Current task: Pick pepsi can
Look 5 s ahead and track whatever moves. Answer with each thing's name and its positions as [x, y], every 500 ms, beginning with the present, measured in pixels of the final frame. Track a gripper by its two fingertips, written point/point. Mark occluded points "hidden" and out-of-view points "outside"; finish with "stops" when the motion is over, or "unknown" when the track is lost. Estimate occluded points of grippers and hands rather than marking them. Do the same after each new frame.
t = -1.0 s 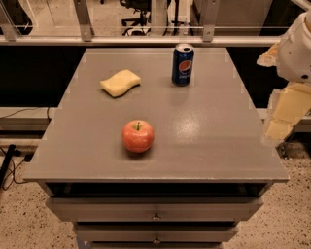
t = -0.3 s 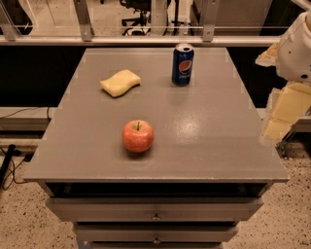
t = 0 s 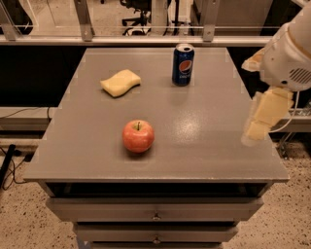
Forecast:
blue Pepsi can: [183, 65] [183, 65] [183, 65] [183, 65] [183, 65] [183, 65] [183, 65] [183, 65] [183, 65] [183, 63] [184, 59]
robot gripper: [248, 142]/[243, 66] [220, 125]/[220, 62] [191, 107]/[197, 58] [172, 91]/[182, 54] [172, 76]/[182, 50] [177, 64]/[187, 43] [177, 64]/[186, 44] [173, 68]/[183, 48] [166, 71]/[176, 51] [168, 65]/[176, 54] [169, 58]/[176, 52]

